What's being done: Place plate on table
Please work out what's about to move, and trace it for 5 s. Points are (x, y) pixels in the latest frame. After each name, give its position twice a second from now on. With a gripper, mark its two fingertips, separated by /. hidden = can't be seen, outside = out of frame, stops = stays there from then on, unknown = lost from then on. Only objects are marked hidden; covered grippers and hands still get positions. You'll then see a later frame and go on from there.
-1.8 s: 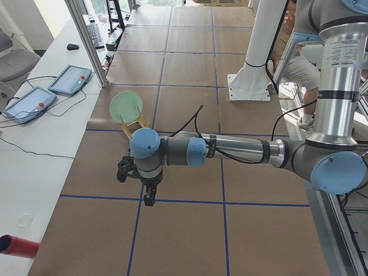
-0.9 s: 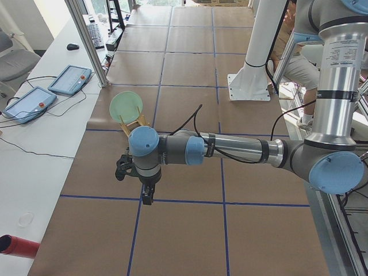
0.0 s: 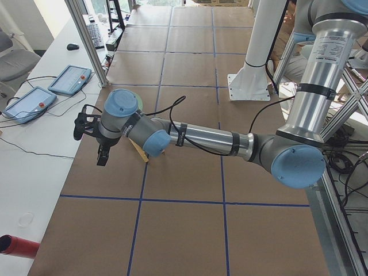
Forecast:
light green plate: (126, 107) (126, 107) (126, 107) (126, 107) (126, 107) (126, 107) (126, 107) (126, 107) (124, 104) (121, 99) (119, 94)
black robot gripper: (101, 166)/(103, 162) (109, 135)/(111, 132) (117, 115)/(120, 112) (125, 113)/(127, 110) (129, 110)/(131, 108) (131, 109)/(133, 106) (129, 107)/(132, 105) (128, 106)/(130, 104) (126, 102)/(129, 100) (125, 96)/(127, 95) (123, 91)/(125, 90)

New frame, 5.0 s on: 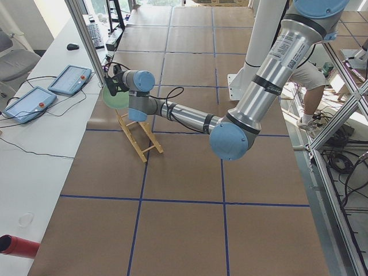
light green plate: (118, 94) (136, 92) (155, 90) (172, 89) (179, 94) (186, 100) (191, 104) stops
black robot gripper: (123, 91)/(125, 90) (136, 86)/(138, 85) (150, 81)/(152, 80) (163, 77)/(165, 75) (165, 80)/(167, 77) (167, 83)/(169, 80) (162, 100)/(164, 97) (142, 145)/(144, 141) (135, 174)/(137, 170) (143, 185)/(145, 181) (151, 196)/(153, 192)

